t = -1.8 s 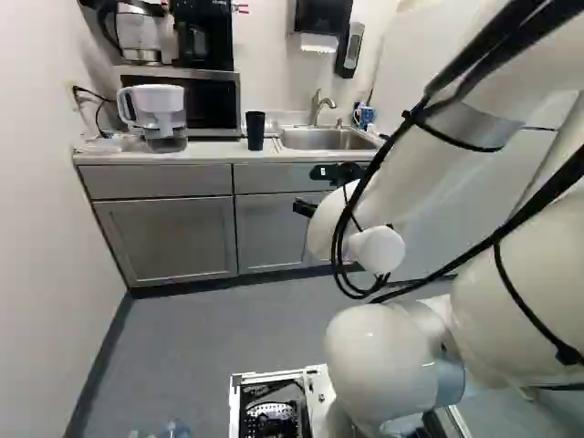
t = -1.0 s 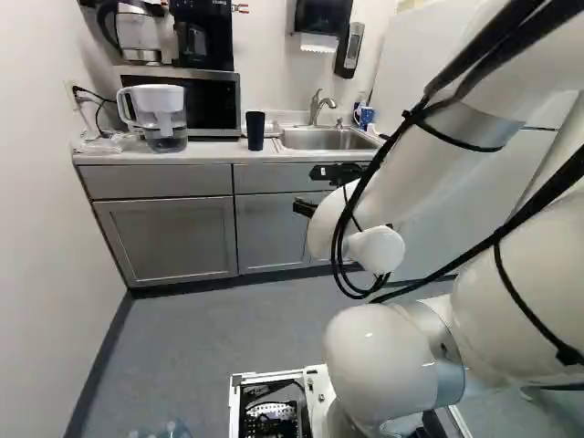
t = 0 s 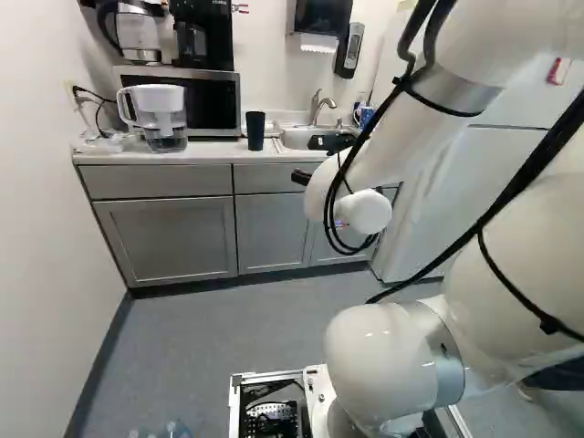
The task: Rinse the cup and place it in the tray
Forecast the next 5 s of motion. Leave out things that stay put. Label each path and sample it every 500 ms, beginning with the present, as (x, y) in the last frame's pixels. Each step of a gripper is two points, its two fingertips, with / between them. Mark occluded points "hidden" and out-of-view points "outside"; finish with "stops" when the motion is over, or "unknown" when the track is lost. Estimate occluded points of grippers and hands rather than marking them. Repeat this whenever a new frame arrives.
black robot gripper: (296, 172)/(341, 172) (295, 160)/(340, 161) (294, 148)/(338, 149) (293, 139)/(337, 140) (293, 133)/(335, 134) (292, 128)/(335, 129) (293, 124)/(337, 125) (297, 120)/(341, 121) (302, 115)/(348, 116) (307, 114)/(353, 115) (308, 109)/(356, 110)

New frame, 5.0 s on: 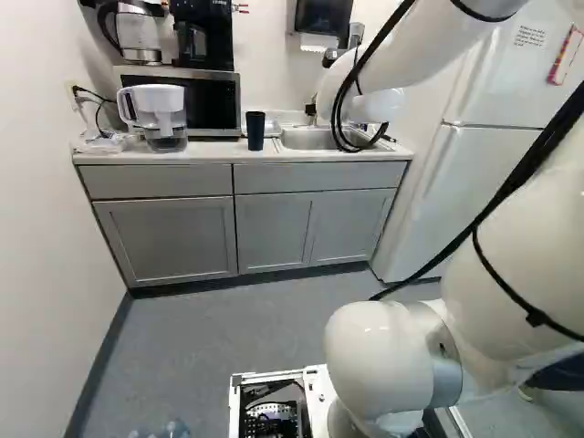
dark plastic cup: (255, 130) (255, 130) (255, 130) (253, 131) (250, 131) (246, 132) (235, 134) (220, 137) (213, 141) (215, 143) (219, 144)
metal faucet handle: (317, 97) (317, 97) (317, 97) (315, 97) (313, 97) (311, 98) (306, 98) (301, 98) (303, 98) (315, 99) (327, 101)
black robot gripper: (308, 109)/(356, 110) (309, 99)/(358, 100) (311, 89)/(360, 90) stops

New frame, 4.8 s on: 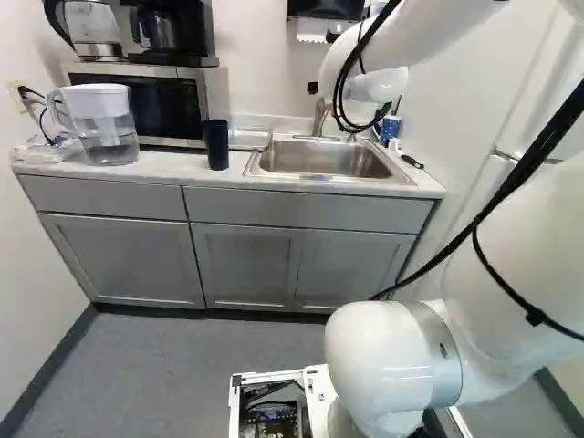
dark plastic cup: (216, 144) (224, 145) (231, 145) (238, 146) (243, 146) stops
metal faucet handle: (322, 100) (335, 102) (348, 104) (361, 106) (369, 107) (376, 108) stops
black robot gripper: (311, 89)/(360, 90) (311, 89)/(360, 90) (311, 89)/(360, 90) (311, 89)/(360, 90) (311, 89)/(360, 90) (311, 89)/(360, 90) (312, 89)/(360, 90) (317, 90)/(361, 93) (322, 96)/(364, 99) (328, 101)/(368, 104) (334, 102)/(372, 105)

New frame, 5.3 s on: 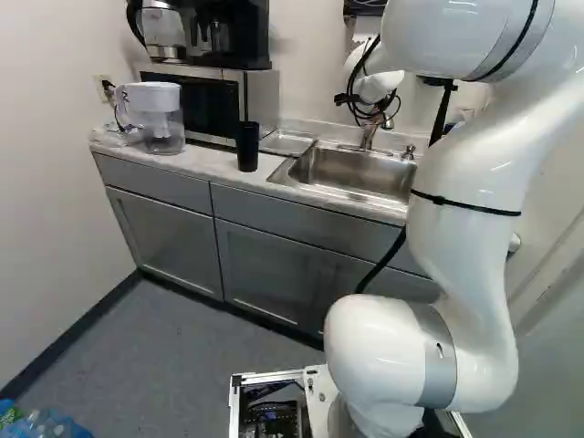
black robot gripper: (338, 102)/(375, 105) (339, 102)/(375, 105) (347, 102)/(369, 104) (353, 99)/(365, 100) (350, 99)/(364, 100) (339, 102)/(364, 104) (329, 105)/(365, 109) (326, 117)/(368, 121) (328, 133)/(374, 139) (341, 146)/(391, 151) (346, 149)/(396, 154)

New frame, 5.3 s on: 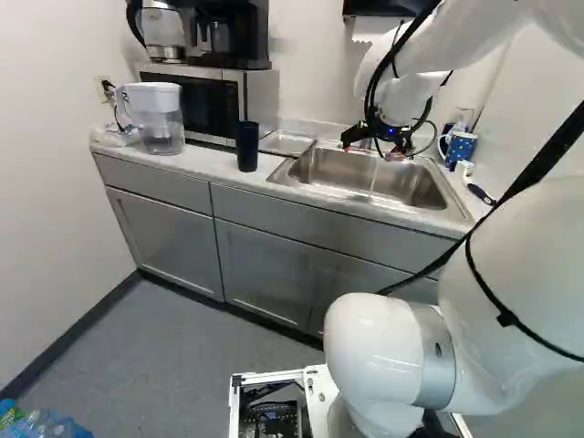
black robot gripper: (347, 150)/(397, 154) (333, 150)/(383, 155) (319, 151)/(370, 156) (304, 152)/(355, 156) (287, 152)/(339, 156) (272, 151)/(324, 155) (255, 151)/(307, 156) (240, 151)/(291, 156) (232, 151)/(282, 156) (232, 154)/(280, 158) (231, 156)/(277, 160)

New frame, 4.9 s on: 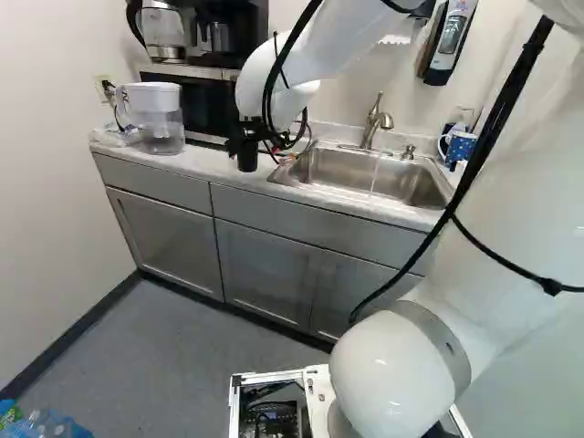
dark plastic cup: (247, 146) (247, 146) (247, 146) (247, 146) (247, 146) (247, 146) (247, 146) (247, 146) (248, 142) (252, 133) (262, 121)
black robot gripper: (231, 156)/(277, 161) (229, 155)/(275, 160) (228, 154)/(272, 159) (226, 152)/(269, 158) (226, 150)/(268, 157) (226, 149)/(267, 155) (226, 147)/(266, 153) (232, 147)/(261, 153) (237, 144)/(260, 149) (241, 135)/(264, 140) (251, 123)/(274, 128)

